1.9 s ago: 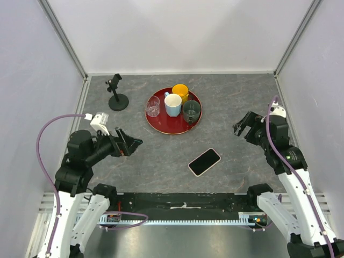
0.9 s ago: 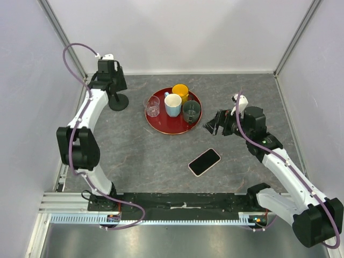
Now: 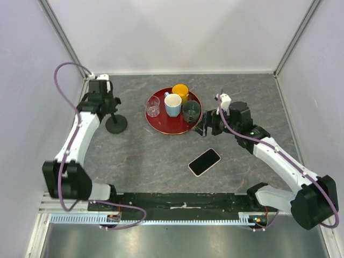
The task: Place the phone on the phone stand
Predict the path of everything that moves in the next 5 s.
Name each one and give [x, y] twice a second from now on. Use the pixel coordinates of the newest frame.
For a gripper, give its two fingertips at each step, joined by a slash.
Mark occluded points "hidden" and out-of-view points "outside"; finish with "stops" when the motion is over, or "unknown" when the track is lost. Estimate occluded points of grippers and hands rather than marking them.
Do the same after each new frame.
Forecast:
black phone stand: [114, 117] [141, 134] [144, 140] [146, 142] [146, 142] [146, 140] [146, 139] stops
robot's left gripper: [110, 108]/[113, 108] [131, 127]/[134, 127] [131, 130]/[140, 132] [133, 133]/[139, 134] [135, 136]/[138, 136] [136, 134]/[138, 134] [136, 132]/[138, 132] [138, 131]/[139, 131] [130, 137]/[141, 135] [132, 134]/[143, 133] [136, 134]/[143, 133]
robot's right gripper: [193, 129]/[206, 124] [170, 139]/[181, 131] [157, 144]/[170, 134] [150, 140]/[162, 130] [149, 139]/[154, 135] [151, 134]/[151, 134] [152, 132]/[152, 132] [153, 131]/[153, 130] [149, 130]/[161, 123] [152, 132]/[163, 127] [149, 129]/[159, 129]

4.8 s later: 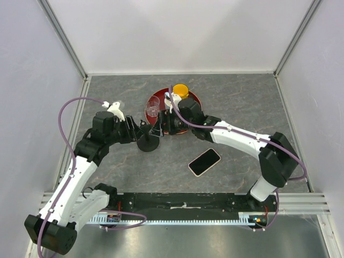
robot's left gripper: [135, 133]/[143, 132] [137, 133]/[144, 132] [138, 133]/[141, 132] [138, 133]/[141, 132] [133, 132]/[143, 130] [138, 132]/[147, 133] [147, 145]/[153, 148] [143, 150]/[149, 155] stops
robot's right gripper: [150, 132]/[162, 129] [146, 126]/[153, 128] [148, 127]/[151, 128] [149, 127]/[152, 129] [148, 130]/[156, 132] [176, 134]/[191, 132] [196, 150]/[214, 155] [201, 150]/[215, 160] [199, 154]/[213, 165] stops

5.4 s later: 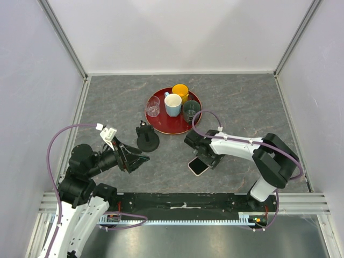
black phone in pale case: [204, 162] [199, 156] [189, 152] [180, 149] [171, 145] [166, 148] [162, 156] [160, 157] [160, 154] [160, 156] [158, 156]
robot's left gripper: [142, 150]/[149, 156] [133, 142]/[142, 147] [143, 137]/[150, 139] [162, 139]/[168, 140] [168, 136]/[169, 136] [162, 139]/[162, 139] [162, 148]/[162, 149] [161, 142]/[163, 148] [161, 138]/[164, 144] [165, 145]/[166, 148] [164, 144]/[164, 145]
robot's right gripper: [201, 156]/[212, 165] [194, 151]/[208, 154] [177, 150]/[189, 144] [170, 153]/[180, 143] [166, 150]/[175, 138] [164, 155]/[172, 140] [162, 167]/[163, 157] [156, 164]/[156, 162] [155, 162]/[155, 160] [156, 167]/[156, 165] [154, 167]/[153, 159]

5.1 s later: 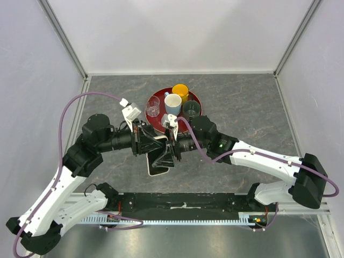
black phone stand: [147, 137] [147, 137] [147, 137] [147, 137] [147, 138] [146, 144] stops
black phone in pale case: [157, 156] [131, 144] [117, 144] [118, 146] [124, 147] [139, 140] [137, 135] [135, 134] [134, 136] [133, 139] [132, 140]
robot's left gripper: [162, 143]/[162, 143] [125, 131]/[126, 131] [114, 131]/[114, 131] [116, 133]/[117, 133] [123, 134]/[123, 134] [143, 130]/[144, 130] [136, 122]/[136, 122] [132, 123]/[133, 123] [132, 125]/[132, 125] [131, 126]/[131, 127] [130, 128]/[130, 128]
robot's right gripper: [153, 164]/[153, 153] [151, 135]/[165, 126] [152, 132]/[160, 128] [150, 131]/[155, 128] [154, 127]/[154, 127] [152, 133]/[152, 133] [148, 140]/[154, 133] [154, 137]/[160, 131] [158, 138]/[161, 134] [152, 134]/[155, 130] [152, 136]/[154, 132]

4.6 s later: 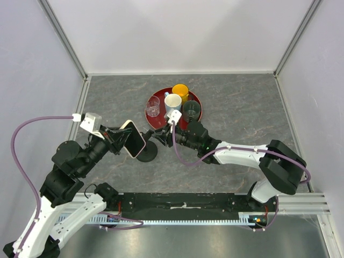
black phone in pale case: [132, 139] [132, 140] [131, 140] [131, 140] [131, 140] [131, 140] [133, 140] [144, 140] [156, 140] [164, 140] [163, 139]
robot's left gripper: [130, 127]/[131, 127] [130, 128]/[130, 129] [129, 128]/[130, 129] [129, 129]/[130, 129] [129, 129]/[130, 129] [129, 129]/[130, 129] [132, 129]/[133, 130] [165, 135]/[165, 135] [171, 136]/[171, 137] [168, 133]/[168, 134] [166, 131]/[166, 132]

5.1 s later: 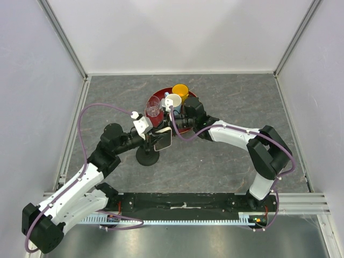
black phone stand: [149, 149] [149, 150] [148, 149] [147, 147] [145, 146] [144, 146] [143, 145] [139, 146] [145, 151] [152, 156] [155, 160]
black phone in pale case: [162, 139] [162, 138] [160, 137] [150, 139] [145, 139] [145, 137] [145, 138] [140, 139] [145, 147] [151, 153] [154, 154]
robot's left gripper: [166, 131]/[166, 131] [164, 130]/[165, 131] [162, 129]/[163, 130] [152, 131]/[153, 132] [140, 127]/[141, 127] [142, 125]/[142, 125] [144, 127]/[145, 128] [140, 129]/[141, 129] [148, 137]/[149, 138] [157, 147]/[157, 148] [157, 147]/[157, 147]
robot's right gripper: [154, 134]/[154, 132] [154, 134]/[154, 133] [154, 133]/[154, 132] [154, 132]/[155, 132] [152, 129]/[152, 129] [154, 130]/[154, 130] [154, 133]/[154, 133] [153, 149]/[163, 139] [154, 150]/[157, 137] [157, 156]/[157, 144] [156, 155]/[157, 153]

